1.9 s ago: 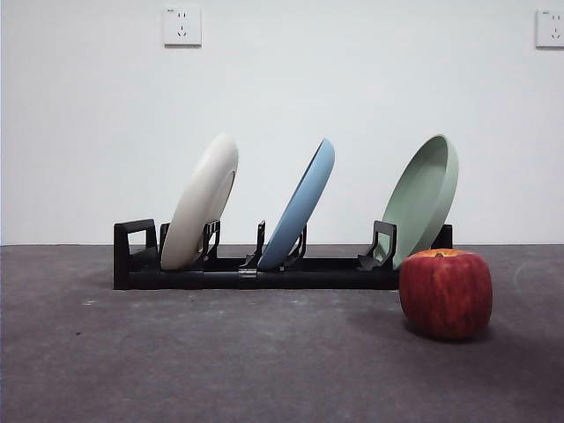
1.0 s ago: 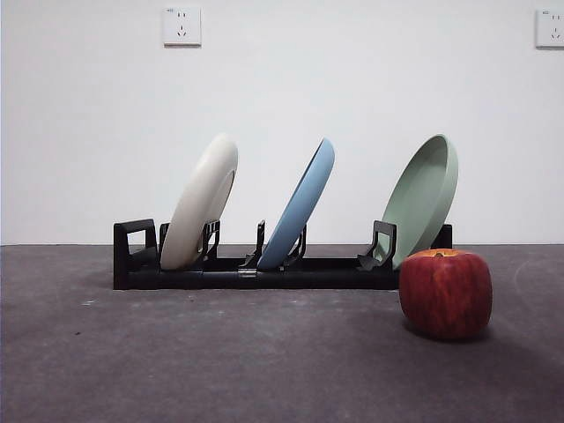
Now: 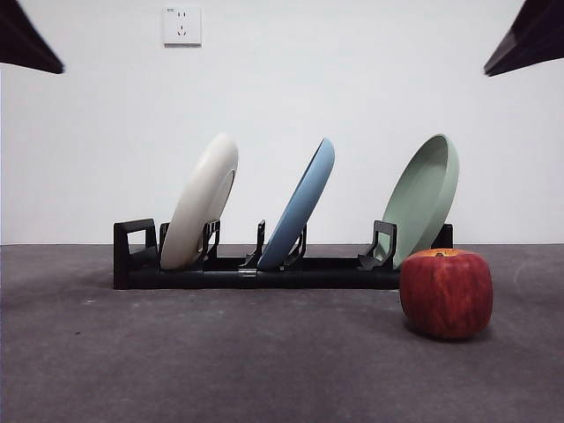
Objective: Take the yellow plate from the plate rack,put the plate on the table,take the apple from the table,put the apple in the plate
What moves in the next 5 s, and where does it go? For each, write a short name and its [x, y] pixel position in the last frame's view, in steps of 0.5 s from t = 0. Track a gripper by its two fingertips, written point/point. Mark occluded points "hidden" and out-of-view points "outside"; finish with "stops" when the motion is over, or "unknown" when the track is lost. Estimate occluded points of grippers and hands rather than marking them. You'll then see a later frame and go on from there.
pale cream plate: [200, 202] [200, 202] [200, 202] [194, 181] [161, 90] [131, 68] [209, 271] [221, 316] stops
red apple: [446, 293] [446, 293] [446, 293] [446, 293] [446, 293] [446, 293] [446, 293] [446, 293] [446, 293] [448, 293] [398, 193]
left gripper: [62, 72]/[64, 68] [152, 86]/[168, 74] [211, 132]/[231, 122] [218, 124]/[227, 121] [220, 52]/[229, 51] outside [294, 268]/[300, 271] [293, 333]/[316, 361] outside outside outside
right gripper: [485, 70]/[486, 75] [455, 61]/[473, 80] [444, 59]/[469, 82] [444, 59]/[469, 82] [445, 60]/[469, 82] [445, 62]/[470, 85] [453, 73]/[480, 96] [467, 90]/[498, 114] [392, 158]/[475, 172] [414, 325]/[480, 307] [358, 218]/[427, 207]

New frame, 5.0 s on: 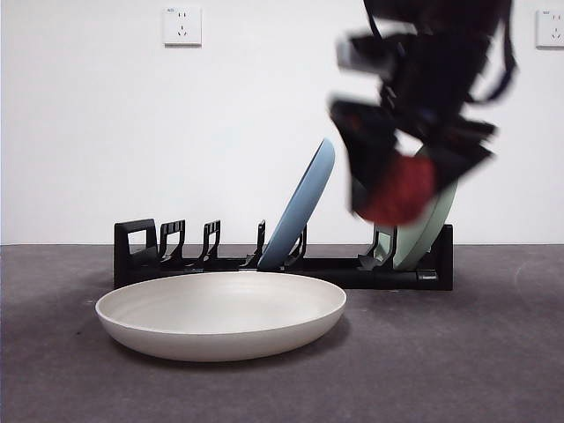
red apple: [396, 189] [253, 99] [227, 277] [227, 284] [220, 284] stops
right gripper: [355, 212]/[425, 202] [210, 118]/[280, 131] [189, 310]/[258, 297] [189, 317]/[259, 304] [168, 292]/[263, 282] [221, 101]/[298, 122] outside [445, 0]/[457, 4] [495, 113]/[498, 121] [505, 130]/[508, 137] [505, 130]/[508, 137]

